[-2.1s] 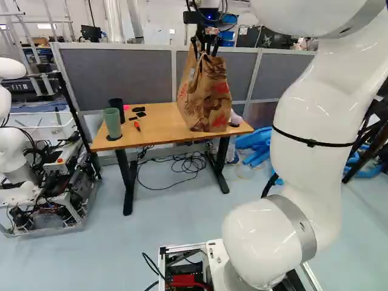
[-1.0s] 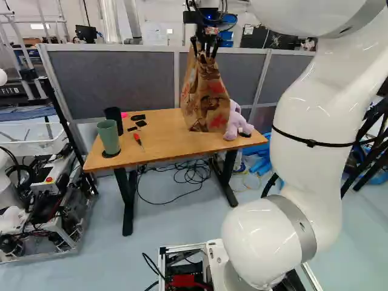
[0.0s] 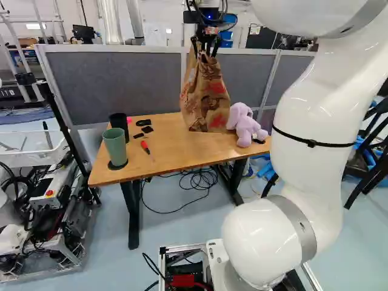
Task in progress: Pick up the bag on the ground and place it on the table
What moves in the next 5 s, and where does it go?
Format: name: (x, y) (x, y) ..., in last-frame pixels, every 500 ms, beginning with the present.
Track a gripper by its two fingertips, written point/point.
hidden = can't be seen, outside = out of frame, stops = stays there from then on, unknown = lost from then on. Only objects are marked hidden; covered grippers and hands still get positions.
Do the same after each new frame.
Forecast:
brown paper bag: (205, 95) (205, 95) (205, 95) (204, 98) (203, 106) (201, 112) (198, 116) (196, 121) stops
robot's right gripper: (203, 79)/(204, 79) (203, 79)/(204, 79) (203, 78)/(204, 78) (203, 81)/(204, 81) (201, 89)/(202, 89) (199, 96)/(200, 96) (197, 101)/(198, 101) (195, 106)/(196, 106) (194, 110)/(194, 110) stops

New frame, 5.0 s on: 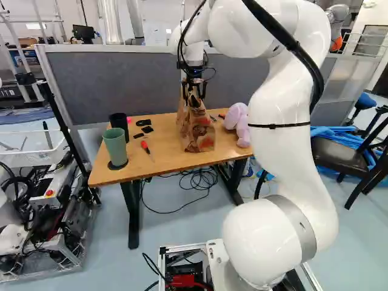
robot's right gripper: (191, 110)/(197, 110) (182, 107)/(206, 106) (182, 107)/(206, 106) (182, 107)/(206, 106) (182, 107)/(206, 106) (182, 101)/(207, 100) (182, 94)/(208, 94) (184, 89)/(210, 89) (185, 83)/(213, 83) (187, 82)/(216, 82) (187, 82)/(216, 82)

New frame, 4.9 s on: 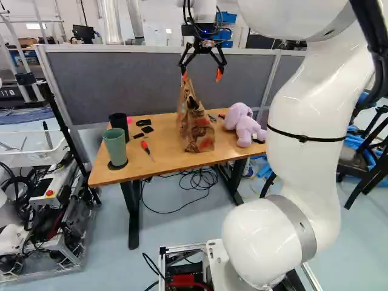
brown paper bag: (196, 121) (196, 121) (195, 117) (193, 112) (192, 108) stops
robot's right gripper: (187, 82)/(216, 82) (187, 82)/(216, 82) (187, 82)/(216, 82) (187, 82)/(216, 82) (187, 82)/(216, 82) (187, 82)/(216, 82) (187, 82)/(216, 82) (187, 83)/(216, 83) (187, 86)/(215, 85) (187, 90)/(214, 90) (187, 96)/(213, 96)

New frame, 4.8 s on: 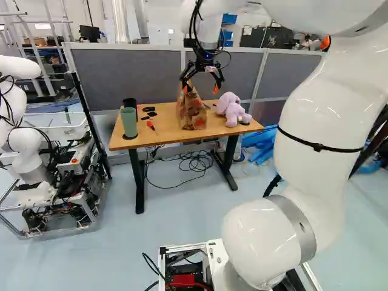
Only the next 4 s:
robot's right gripper: (187, 93)/(213, 94) (187, 100)/(212, 100) (188, 107)/(213, 107) (191, 114)/(215, 114) (194, 120)/(218, 120) (196, 124)/(222, 124) (199, 128)/(224, 127) (200, 130)/(226, 129) (201, 131)/(227, 130)

